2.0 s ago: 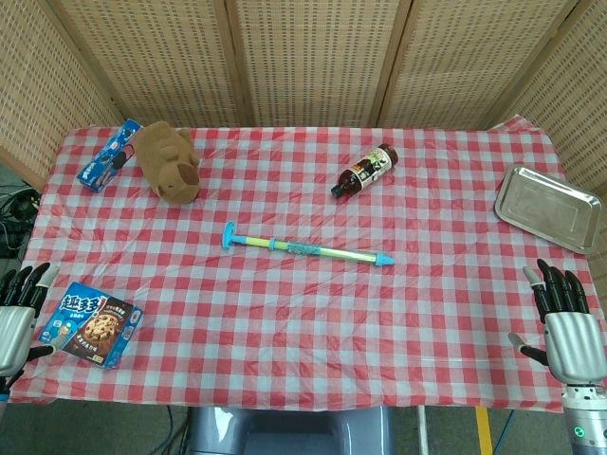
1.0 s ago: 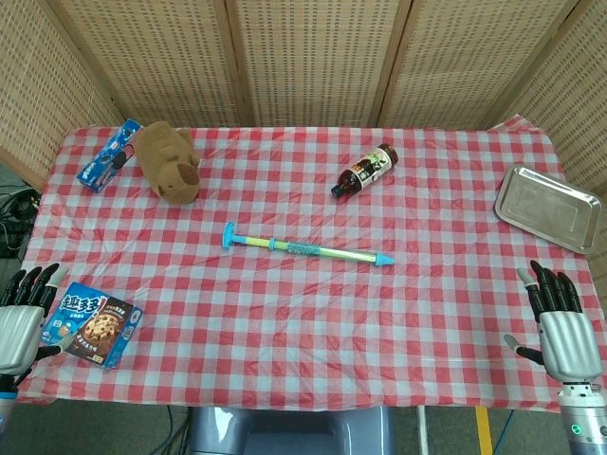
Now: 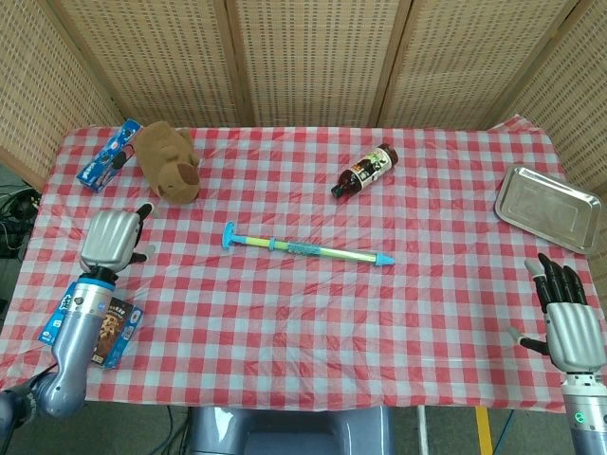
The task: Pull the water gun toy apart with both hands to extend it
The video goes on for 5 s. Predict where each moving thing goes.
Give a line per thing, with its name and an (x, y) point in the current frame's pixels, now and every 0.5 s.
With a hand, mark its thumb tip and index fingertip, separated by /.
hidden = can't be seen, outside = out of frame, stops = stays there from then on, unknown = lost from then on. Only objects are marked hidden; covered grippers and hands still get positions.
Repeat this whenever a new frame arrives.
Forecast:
blue and green water gun toy: (305, 249) (305, 249) (305, 249) (305, 249) (306, 249) (306, 248) (304, 251) (308, 256) (307, 251) (303, 236) (298, 228)
left robot hand: (154, 247)/(154, 212) (193, 235)/(197, 210) (224, 238)/(230, 217) (239, 244)/(246, 224) (244, 246)/(249, 227) (245, 246)/(251, 229) (244, 248)/(250, 232) (250, 241)/(255, 227) (245, 235)/(249, 222) (236, 225)/(238, 210) (227, 218)/(229, 205)
right robot hand: (510, 329)/(526, 261) (518, 327)/(539, 260) (519, 326)/(540, 260) (518, 327)/(539, 260) (519, 327)/(541, 260) (520, 327)/(543, 260) (521, 327)/(544, 260) (522, 327)/(544, 260) (513, 321)/(537, 256) (485, 293)/(501, 230) (445, 277)/(451, 221)

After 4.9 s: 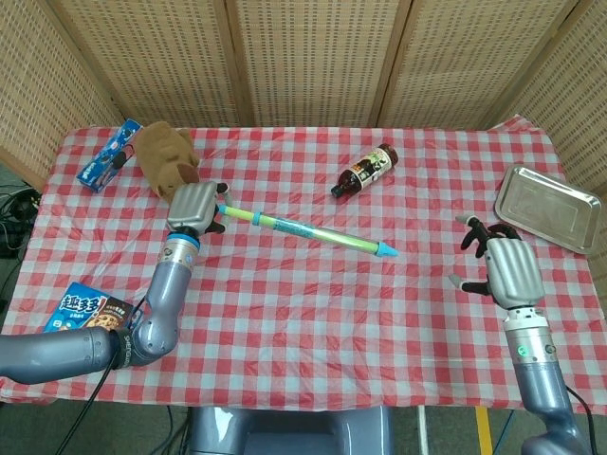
blue and green water gun toy: (298, 228) (298, 227) (309, 236) (319, 238) (321, 242) (323, 245) (324, 245) (324, 248) (325, 251) (329, 251) (331, 251)
left robot hand: (227, 218)/(230, 205) (227, 220)/(229, 206) (236, 226)/(238, 211) (247, 227)/(249, 212) (249, 230)/(251, 215) (250, 232)/(253, 217) (246, 233)/(248, 220) (226, 237)/(227, 224) (210, 241)/(212, 228) (202, 244)/(204, 231) (198, 244)/(200, 232)
right robot hand: (451, 277)/(457, 219) (424, 278)/(429, 229) (412, 280)/(415, 239) (398, 281)/(401, 250) (398, 277)/(399, 252) (398, 274)/(399, 254) (403, 272)/(406, 256) (423, 274)/(426, 257) (441, 275)/(443, 259) (454, 274)/(457, 258) (465, 274)/(467, 258)

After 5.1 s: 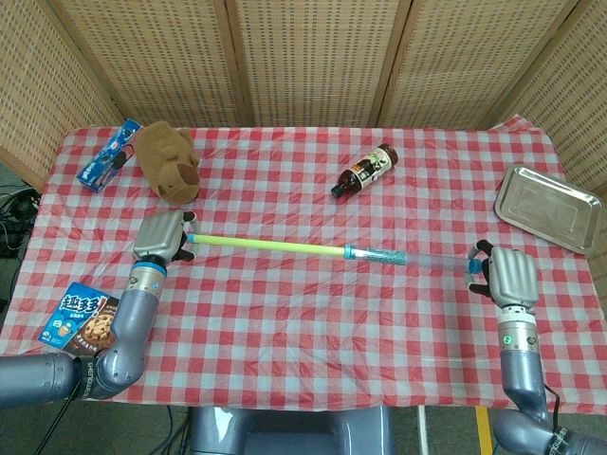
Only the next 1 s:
blue and green water gun toy: (332, 251) (329, 269) (333, 283)
left robot hand: (197, 245)/(199, 232) (198, 261)/(202, 243) (193, 282)/(194, 233)
right robot hand: (467, 274)/(469, 258) (463, 285)/(473, 238) (460, 296)/(474, 236)

